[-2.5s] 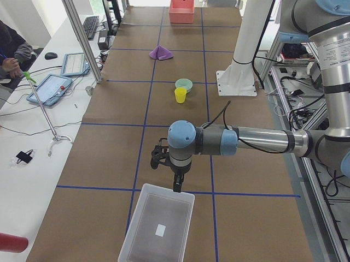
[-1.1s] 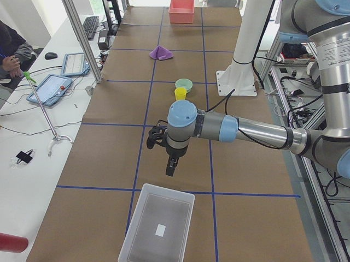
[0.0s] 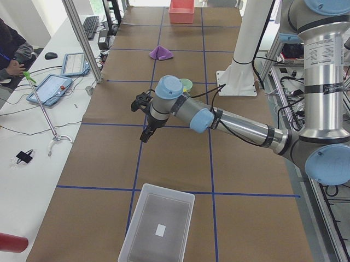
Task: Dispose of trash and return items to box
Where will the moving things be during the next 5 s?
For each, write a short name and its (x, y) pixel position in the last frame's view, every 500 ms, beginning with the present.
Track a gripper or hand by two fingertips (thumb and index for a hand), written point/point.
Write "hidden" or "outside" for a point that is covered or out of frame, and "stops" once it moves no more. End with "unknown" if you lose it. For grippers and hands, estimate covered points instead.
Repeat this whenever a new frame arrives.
yellow cup: (180, 95) (180, 95) (180, 95) (180, 95) (180, 95) (179, 95) (175, 96) (171, 97) (163, 127) (155, 161) (146, 196)
hand on the left: (23, 65)/(25, 69) (24, 68)/(26, 71) (25, 70)/(28, 74) (26, 71)/(28, 74) (26, 71)/(28, 73) (26, 70)/(28, 73) (26, 70)/(28, 73) (26, 70)/(28, 73) (25, 66)/(29, 69) (24, 61)/(29, 65) (22, 56)/(30, 61)
hand on the right: outside outside (26, 51)/(29, 58) (28, 52)/(32, 58) (30, 53)/(35, 57) (32, 53)/(37, 57) (32, 52)/(35, 58) (31, 51)/(34, 59) (30, 52)/(33, 60) (28, 54)/(32, 61) (27, 56)/(30, 62)
robot's left gripper: (146, 136)/(157, 123) (162, 112)/(167, 99) (176, 100)/(177, 88) (178, 100)/(179, 90) (180, 99)/(181, 93) (181, 98)/(182, 96) (176, 96)/(176, 96) (170, 97)/(171, 97) (157, 118)/(157, 117) (139, 163)/(140, 163) (138, 208)/(138, 208)
robot's right gripper: (176, 1)/outside (171, 11)/(171, 6) (169, 20)/(170, 15) (169, 22)/(170, 17) stops

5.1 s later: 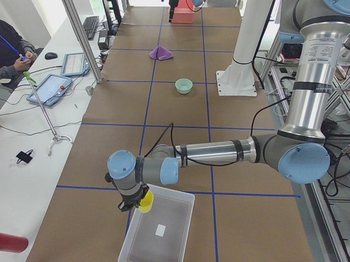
yellow cup: (145, 201) (150, 224) (155, 245) stops
hand on the left: (22, 56)/(30, 61) (24, 59)/(31, 63) (27, 62)/(31, 65) stops
hand on the right: (26, 57)/(30, 62) (30, 56)/(35, 59) (32, 56)/(38, 56) (20, 53)/(24, 55) (8, 50)/(9, 54) (16, 46)/(19, 50) (22, 49)/(26, 52) (29, 53)/(34, 54) (32, 54)/(38, 55) stops
robot's left gripper: (139, 213)/(140, 213) (150, 239)/(150, 238) (148, 249)/(150, 248) (134, 252)/(146, 241) (105, 235)/(125, 215) (132, 179)/(141, 160) (153, 130)/(156, 114) (170, 103)/(171, 91) (181, 96)/(181, 86) (185, 97)/(185, 88) (183, 98)/(183, 90)

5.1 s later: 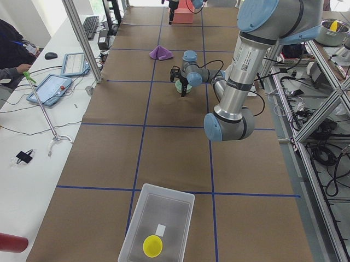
pale green bowl: (184, 86) (183, 85) (180, 96) (176, 109) (172, 122) (165, 170) hidden hidden hidden hidden hidden
hand on the right: (34, 54)/(38, 56) (33, 54)/(36, 58) (32, 55)/(35, 59) (30, 56)/(34, 60) (29, 57)/(32, 61) stops
robot's left gripper: (183, 98)/(183, 90) (183, 91)/(183, 91) (181, 89)/(181, 88) (174, 102)/(174, 102) (162, 135)/(163, 134) (152, 182)/(152, 181) (153, 217)/(153, 216) (155, 225)/(156, 224) (156, 228)/(156, 227) (153, 225)/(154, 223) (137, 215)/(150, 199)

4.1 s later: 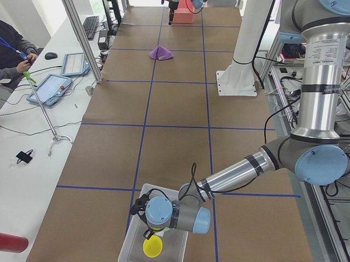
purple cloth: (161, 53) (161, 53) (161, 53) (161, 53) (161, 53) (161, 53) (161, 53) (160, 52) (161, 46) (165, 28) (168, 10)
robot's left gripper: (156, 228)/(156, 227) (149, 224)/(154, 218) (134, 211)/(147, 194) (139, 192)/(146, 172) (161, 198)/(165, 178) (163, 197)/(168, 177) (163, 197)/(168, 177) (164, 197)/(168, 177) (164, 197)/(168, 177) (167, 200)/(171, 179) (168, 200)/(171, 180)
robot's right gripper: (169, 26)/(169, 20) (169, 26)/(170, 20) (169, 26)/(169, 20) (169, 26)/(169, 20) (166, 30)/(167, 24) (159, 45)/(161, 39) (157, 51)/(159, 45) (158, 49)/(158, 48) (160, 41)/(160, 41) (162, 24)/(162, 24) (167, 4)/(167, 4)

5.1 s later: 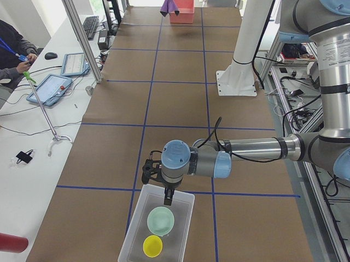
purple cloth: (169, 7) (177, 3) (183, 2) (183, 6) (184, 9) stops
robot's left gripper: (168, 200)/(171, 180) (168, 200)/(171, 179) (167, 199)/(171, 179) (167, 199)/(171, 179) (168, 200)/(172, 179) (170, 201)/(173, 180) (170, 201)/(174, 180) (171, 201)/(174, 181) (171, 202)/(174, 181) (173, 203)/(176, 182) (175, 204)/(177, 183)
robot's right gripper: (168, 2)/(167, 1) outside outside (183, 1)/(183, 0) (179, 1)/outside (176, 7)/(177, 3) (179, 10)/(178, 5) (181, 10)/(180, 5) (182, 7)/(181, 2) stops

